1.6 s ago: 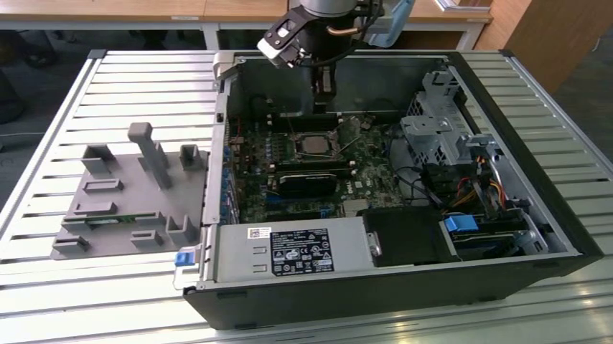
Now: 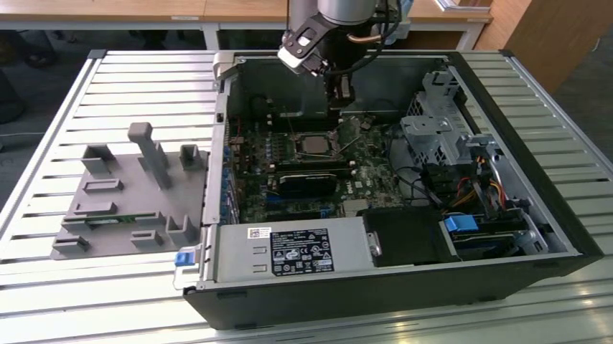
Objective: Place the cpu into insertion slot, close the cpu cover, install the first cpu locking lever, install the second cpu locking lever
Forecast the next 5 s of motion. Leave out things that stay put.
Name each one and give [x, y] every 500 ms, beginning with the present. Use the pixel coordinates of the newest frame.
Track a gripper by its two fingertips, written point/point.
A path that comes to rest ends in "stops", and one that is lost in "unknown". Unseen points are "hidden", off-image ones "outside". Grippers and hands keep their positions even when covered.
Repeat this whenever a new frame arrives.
gripper: [336, 133]/[336, 132] [340, 134]/[340, 134] [345, 135]/[345, 134] [348, 134]/[348, 134] [350, 134]/[350, 134] [353, 134]/[353, 133] [358, 133]/[358, 133] [362, 133]/[362, 133] [364, 133]/[364, 133] [368, 133]/[368, 133] [372, 133]/[372, 133]

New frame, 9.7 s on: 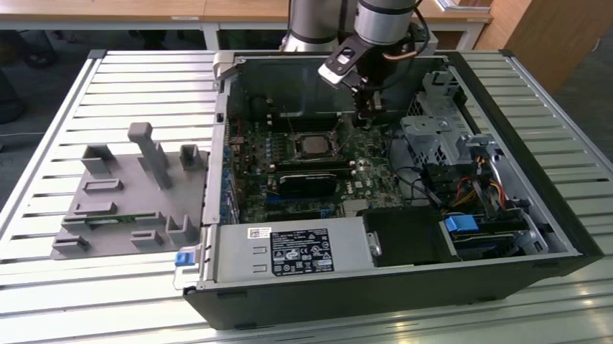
metal cpu cover: [342, 133] [339, 132] [337, 131] [335, 131] [333, 131] [326, 136] [319, 141] [314, 144] stops
gripper: [362, 138]/[362, 138] [360, 138]/[360, 138] [356, 139]/[356, 138] [353, 139]/[353, 139] [351, 139]/[351, 139] [349, 139]/[349, 139] [347, 139]/[347, 139] [345, 140]/[345, 139] [341, 141]/[341, 140] [338, 142]/[338, 141] [332, 143]/[332, 143]

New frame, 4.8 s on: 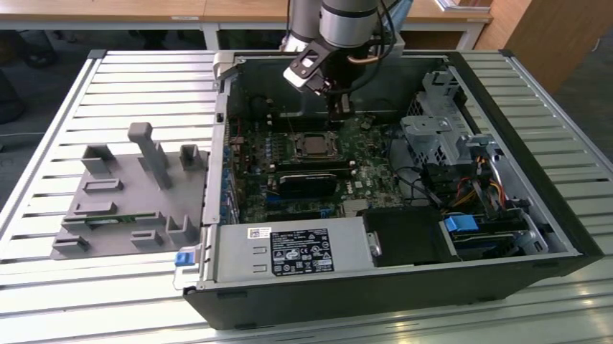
cpu locking lever: [327, 121] [325, 122] [323, 123] [320, 125] [319, 126] [318, 127] [317, 129] [316, 131] stops
gripper: [335, 142]/[335, 142] [331, 144]/[331, 144] [328, 146]/[327, 145] [322, 147]/[322, 147] [318, 149]/[318, 149] [318, 151]/[318, 150] [316, 152]/[316, 152] [313, 154]/[313, 154] [310, 156]/[310, 156] stops

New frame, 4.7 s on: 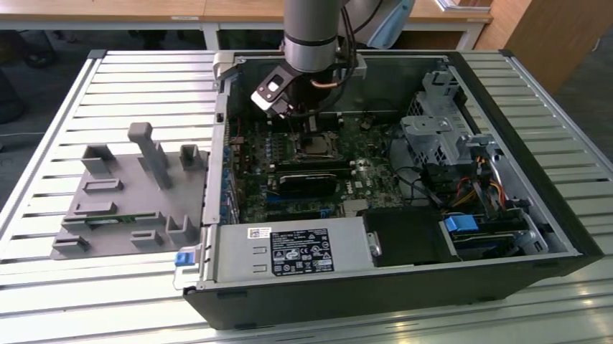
gripper: [309, 158]/[309, 158] [309, 158]/[309, 158] [311, 158]/[310, 158] [311, 157]/[311, 157] [312, 154]/[312, 153] [314, 153]/[314, 153] [316, 153]/[316, 153] stops

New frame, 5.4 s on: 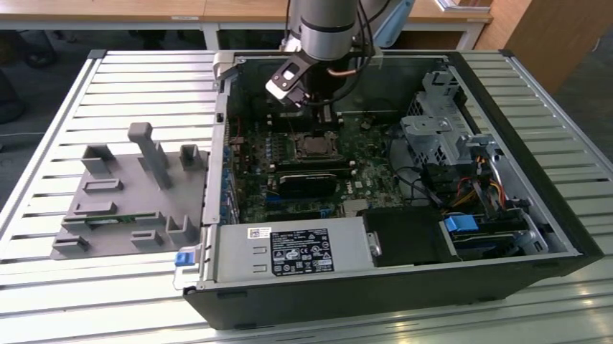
gripper: [321, 150]/[321, 150] [321, 145]/[321, 145] [322, 140]/[322, 140] [322, 135]/[322, 135] [322, 131]/[322, 131] stops

